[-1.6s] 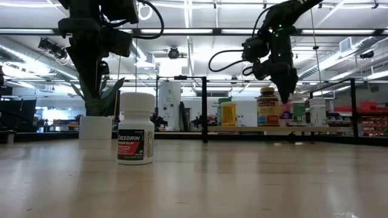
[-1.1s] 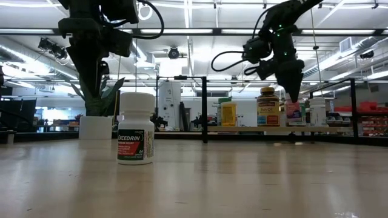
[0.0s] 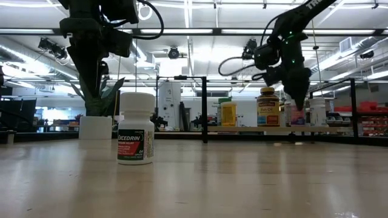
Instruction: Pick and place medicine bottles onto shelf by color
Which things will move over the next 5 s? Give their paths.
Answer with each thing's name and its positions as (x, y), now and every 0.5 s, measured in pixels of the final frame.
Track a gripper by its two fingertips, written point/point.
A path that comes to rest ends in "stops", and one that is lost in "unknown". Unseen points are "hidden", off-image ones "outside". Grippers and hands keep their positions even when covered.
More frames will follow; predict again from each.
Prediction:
robot's left gripper: (96, 97)/(93, 92) (96, 97)/(93, 92) (94, 97)/(90, 91) (92, 97)/(89, 91) (98, 93)/(93, 82) (119, 75)/(107, 60) (119, 75)/(108, 60) (124, 74)/(115, 58) (135, 69)/(126, 53) (136, 72)/(130, 56) (133, 73)/(127, 58)
robot's right gripper: (301, 111)/(299, 112) (294, 104)/(293, 105) (296, 110)/(296, 111) (298, 109)/(298, 110) (293, 82)/(298, 87) (316, 35)/(335, 45) outside outside outside outside outside

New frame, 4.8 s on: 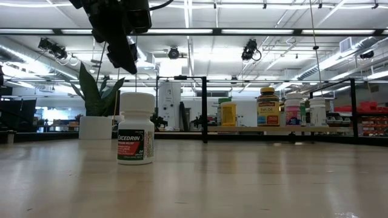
white bottle with green-banded label: hidden hidden hidden (296, 94) (266, 93) (270, 108) stops
robot's left gripper: (135, 72)/(129, 56) (133, 73)/(127, 57) (133, 73)/(127, 58) (116, 77)/(115, 61) (116, 77)/(116, 64) (115, 77)/(116, 64) (116, 77)/(117, 64) (116, 78)/(117, 65) (117, 78)/(118, 65) (136, 67)/(132, 52) (128, 51)/(109, 28)
robot's right gripper: outside outside outside (289, 73)/(299, 77) (273, 76)/(271, 79) (275, 96)/(271, 97) (277, 98)/(274, 99) (274, 98)/(272, 99) (273, 98)/(272, 100) (274, 66)/(280, 73) (279, 56)/(291, 61)

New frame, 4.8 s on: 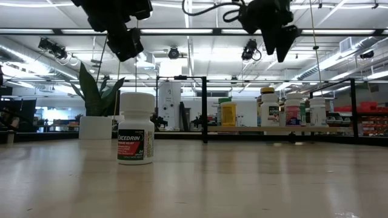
robot's left gripper: (135, 55)/(125, 35) (106, 46)/(84, 23) outside outside outside outside outside outside outside outside (76, 61)/(51, 51)
robot's right gripper: (271, 55)/(280, 63) (296, 72)/(315, 80) (279, 115)/(303, 128) (285, 130)/(305, 138) (275, 129)/(293, 138) (274, 128)/(292, 138) (274, 128)/(290, 137) (273, 127)/(291, 137) (275, 127)/(293, 138) (281, 126)/(300, 139) (298, 125)/(317, 140)

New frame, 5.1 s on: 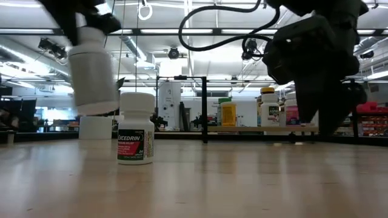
large white bottle with fine print: (93, 72) (166, 64) (213, 94) (227, 111) (226, 116) stops
robot's left gripper: (97, 57)/(76, 47) (165, 50)/(155, 42) (209, 79)/(203, 75) (223, 95)/(219, 92) (220, 96)/(218, 91) (202, 70)/(202, 60) (177, 56)/(178, 43) (138, 59)/(140, 44) (120, 49)/(121, 32) (124, 44)/(124, 25) (124, 44)/(124, 25)
robot's right gripper: (304, 125)/(323, 140) (321, 123)/(347, 141) (372, 99)/outside (370, 91)/outside (361, 91)/outside (317, 91)/(339, 108) (272, 69)/(283, 82) (232, 65)/(240, 77) (222, 76)/(234, 86) (219, 91)/(233, 99) (220, 93)/(232, 99)

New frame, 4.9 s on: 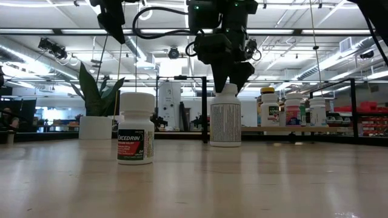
large white bottle with fine print: (226, 116) (226, 116) (232, 90) (235, 86) (239, 82) (242, 81) (247, 89) (250, 95) (247, 96) (244, 97) (245, 102)
robot's right gripper: (219, 93)/(233, 100) (221, 94)/(231, 99) (229, 70)/(237, 77) (227, 52)/(235, 58) (234, 61)/(242, 65) (238, 65)/(247, 68) (242, 71)/(251, 74) (245, 81)/(254, 83) (239, 83)/(248, 85) (239, 83)/(249, 86) (241, 87)/(250, 89)

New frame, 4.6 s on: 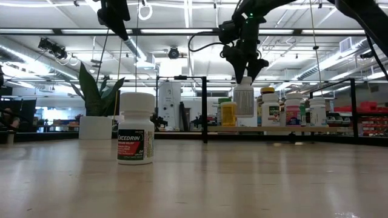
large white bottle with fine print: (244, 97) (245, 103) (246, 107) stops
robot's left gripper: (127, 40)/(129, 21) (127, 40)/(129, 21) (127, 40)/(129, 21) (130, 38)/(133, 19) (141, 33)/(143, 12) (114, 31)/(101, 13) (105, 34)/(93, 8) (100, 44)/(89, 18) (100, 41)/(90, 16) (99, 26)/outside (99, 27)/outside
robot's right gripper: (239, 83)/(249, 86) (242, 91)/(252, 94) (240, 94)/(250, 96) (242, 90)/(256, 93) (236, 62)/(253, 71) (203, 35)/(225, 54) (145, 31)/(173, 62) (123, 42)/(155, 77) (123, 50)/(150, 77) (131, 71)/(155, 90) (130, 91)/(153, 104)

